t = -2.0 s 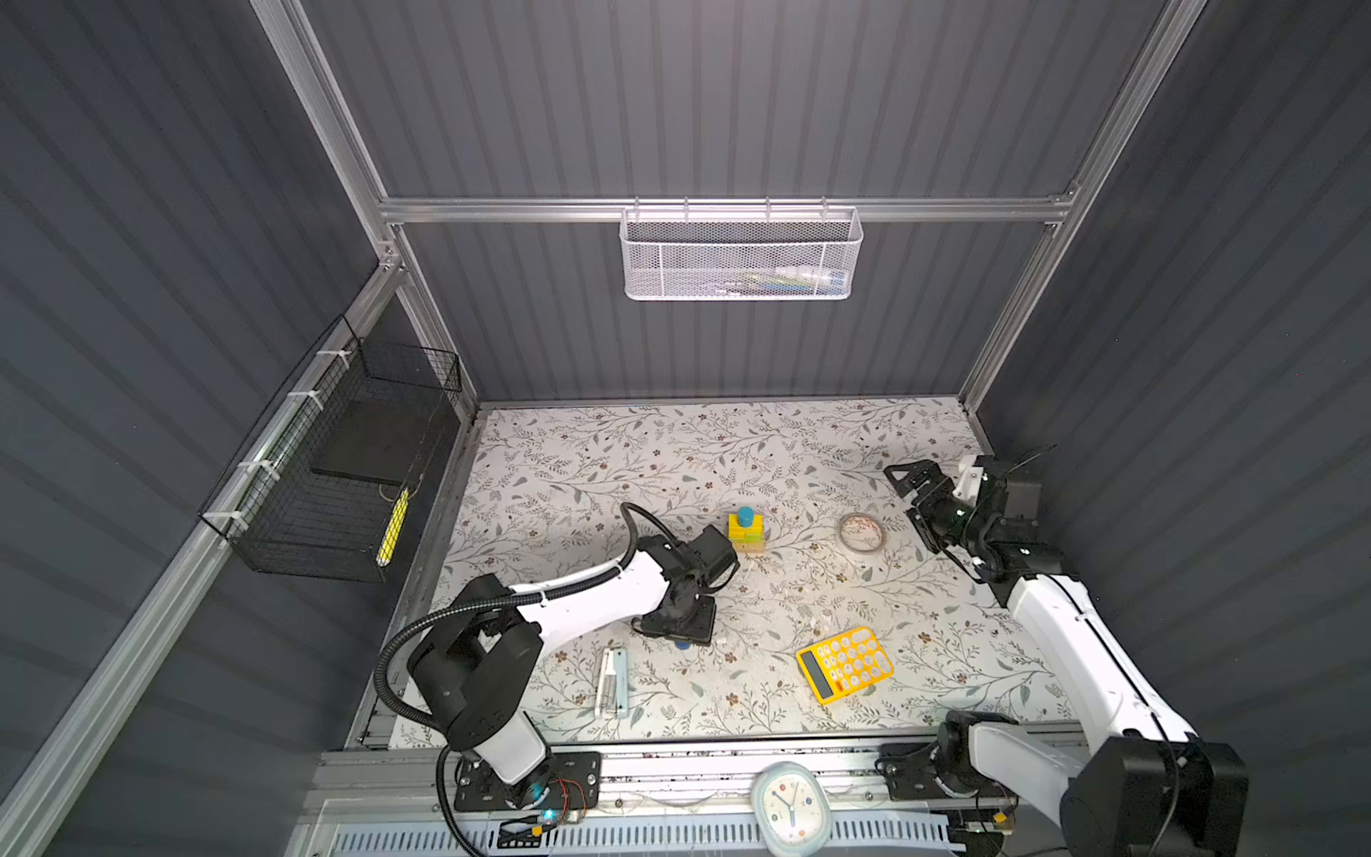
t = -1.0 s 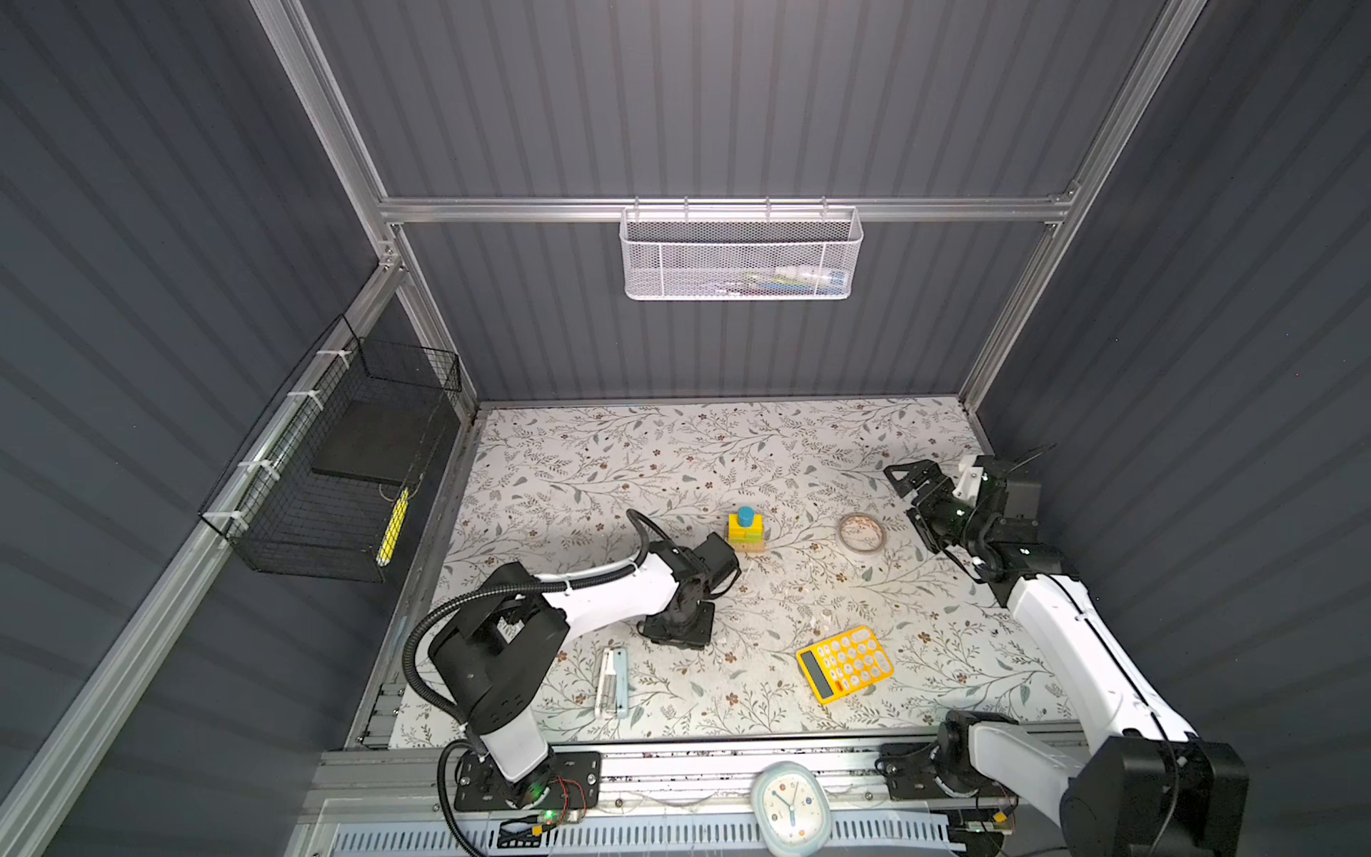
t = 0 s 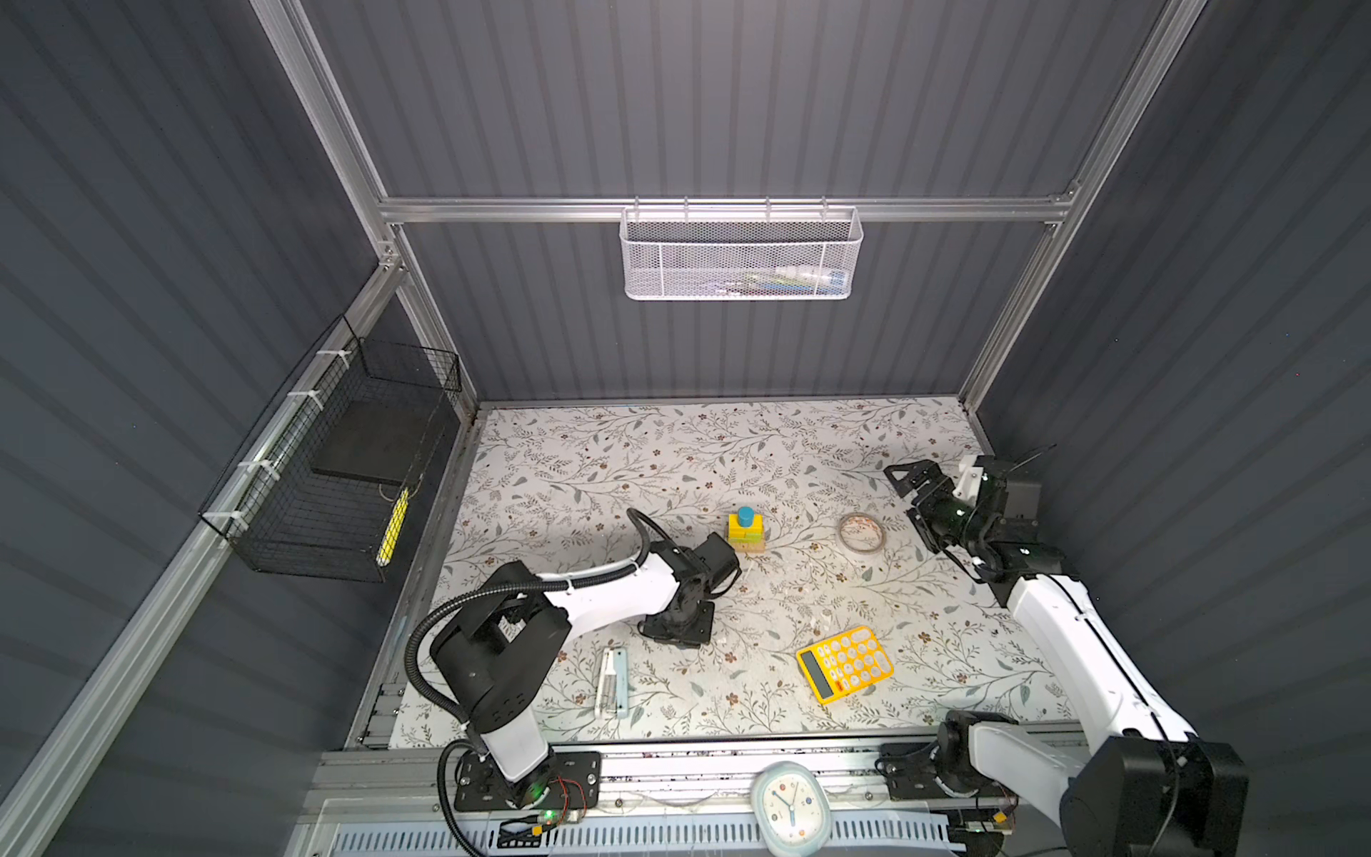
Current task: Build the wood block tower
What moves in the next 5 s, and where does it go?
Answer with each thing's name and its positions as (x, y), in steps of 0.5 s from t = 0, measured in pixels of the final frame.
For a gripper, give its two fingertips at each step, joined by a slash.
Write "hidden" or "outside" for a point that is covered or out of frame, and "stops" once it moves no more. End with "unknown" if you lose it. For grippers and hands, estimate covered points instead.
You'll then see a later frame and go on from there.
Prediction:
robot's left gripper: (676, 640)/(692, 642) (678, 633)/(694, 636) (686, 619)/(702, 621) (708, 576)/(724, 580) (728, 545)/(743, 550) (734, 520)/(749, 525) (736, 506)/(751, 510) stops

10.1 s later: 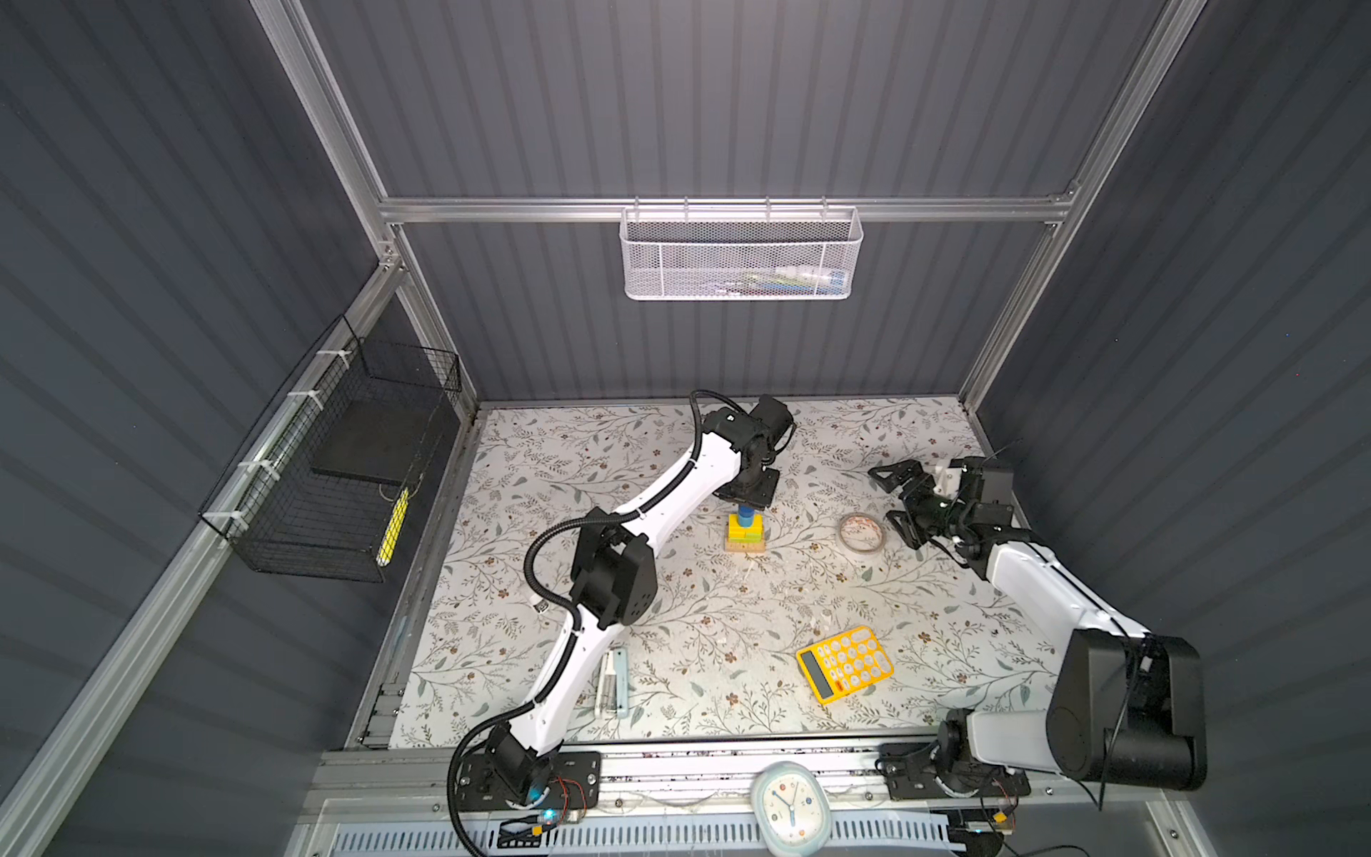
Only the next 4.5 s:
robot's left gripper: (739, 498)/(757, 503) (739, 497)/(756, 502) (735, 497)/(758, 504) (722, 477)/(772, 490) (675, 422)/(735, 433) (554, 469)/(617, 464) (508, 540)/(562, 527) (518, 535)/(569, 525) (533, 530)/(583, 525) (533, 527)/(583, 523)
robot's right gripper: (870, 472)/(887, 513) (870, 471)/(887, 512) (870, 472)/(886, 513) (869, 473)/(886, 514) (888, 452)/(914, 489) (915, 479)/(965, 500) (909, 505)/(963, 519) (897, 505)/(948, 513) stops

